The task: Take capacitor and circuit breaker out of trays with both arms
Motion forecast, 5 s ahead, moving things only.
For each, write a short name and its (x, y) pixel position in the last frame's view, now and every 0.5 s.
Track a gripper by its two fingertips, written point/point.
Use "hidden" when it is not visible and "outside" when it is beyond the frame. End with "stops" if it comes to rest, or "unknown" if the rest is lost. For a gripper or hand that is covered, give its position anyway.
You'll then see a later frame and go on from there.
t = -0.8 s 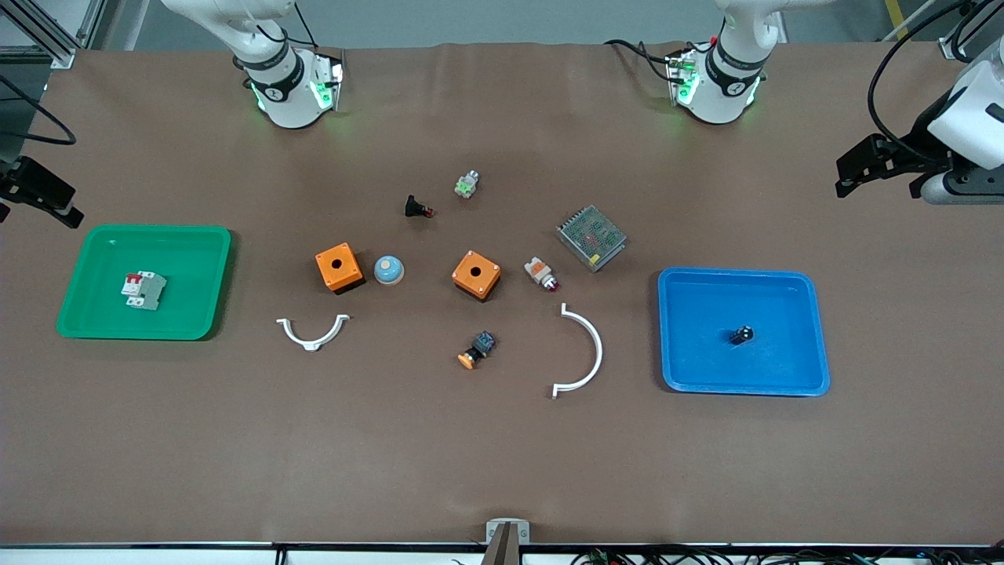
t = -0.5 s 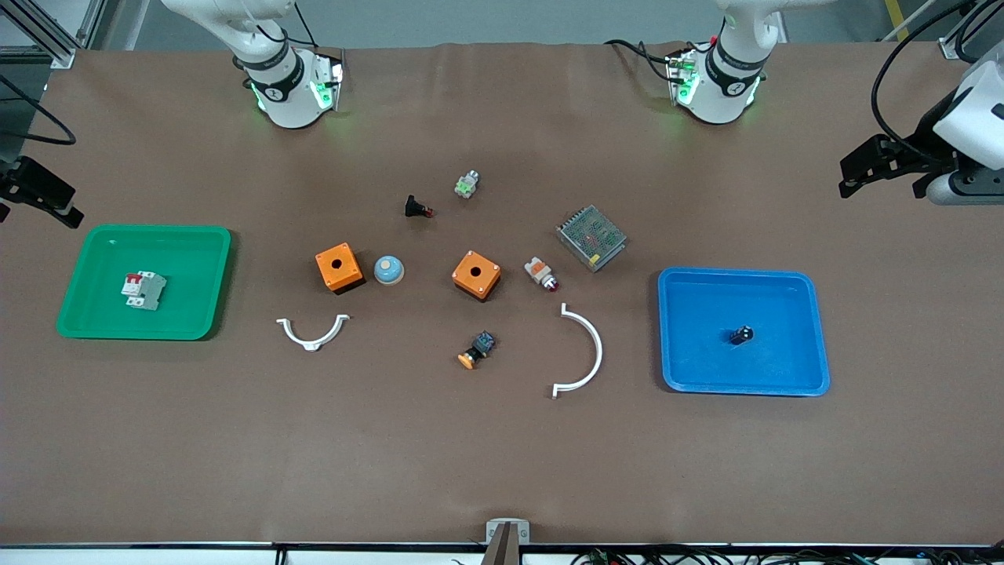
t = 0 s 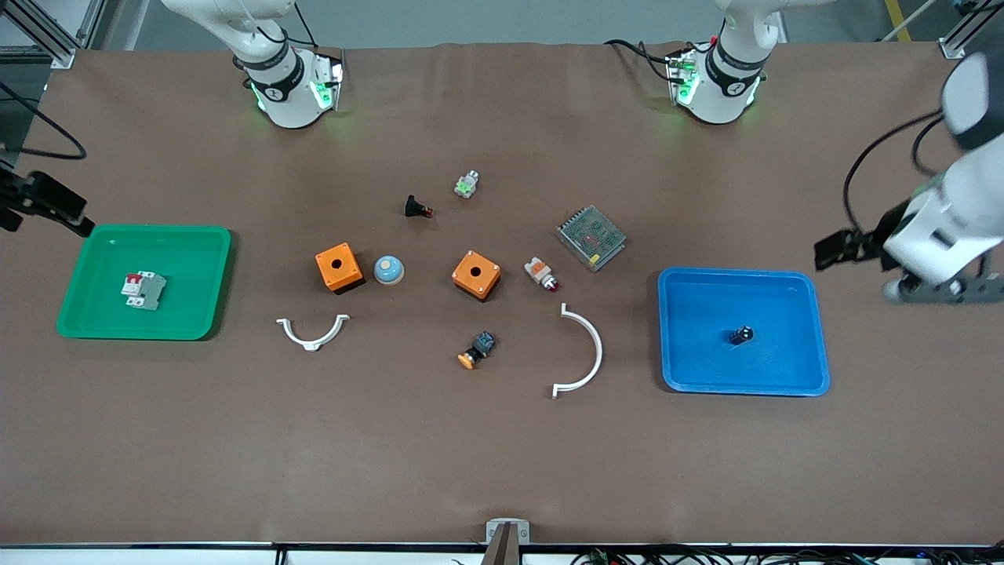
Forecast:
white and red circuit breaker: (143, 290) (143, 290) (143, 290) (143, 290) (143, 290) (143, 290) (117, 278) (219, 282) (341, 292) (370, 302) (400, 312)
small black capacitor: (742, 334) (742, 334) (742, 334) (742, 334) (742, 334) (717, 337) (637, 335) hidden hidden hidden (563, 355)
robot's left gripper: (820, 265)/(880, 265) (767, 325)/(815, 325) (741, 334)/(775, 334) (731, 336)/(757, 336) (732, 336)/(748, 336) (716, 346)/(732, 349) (633, 347)/(650, 349) (573, 354)/(589, 354) (556, 353)/(571, 352) (555, 366)/(594, 362) (674, 386)/(726, 373)
robot's right gripper: (20, 226)/(87, 231) (73, 259)/(127, 266) (35, 285)/(80, 286) (85, 293)/(125, 297) (114, 280)/(145, 284) (125, 281)/(140, 283) (96, 269)/(114, 271) (179, 275)/(201, 277) (345, 280)/(365, 282) (374, 301)/(392, 303) (391, 304)/(408, 306)

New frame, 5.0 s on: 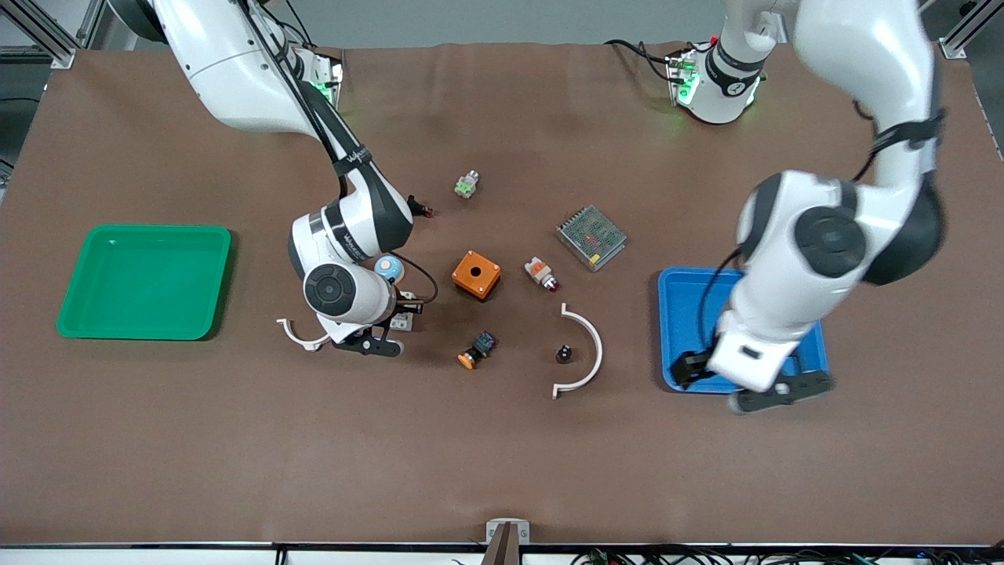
robot's left gripper: (685, 384)/(737, 371) (838, 322)/(904, 316) (871, 232)/(942, 229) (863, 199)/(932, 196) (856, 189)/(925, 187) (850, 187)/(919, 186) (850, 186)/(919, 185) (851, 184)/(921, 185) stops
robot's right gripper: (391, 304)/(408, 306) (374, 293)/(409, 298) (232, 210)/(285, 218) (87, 213)/(144, 218) (8, 207)/(77, 212) stops

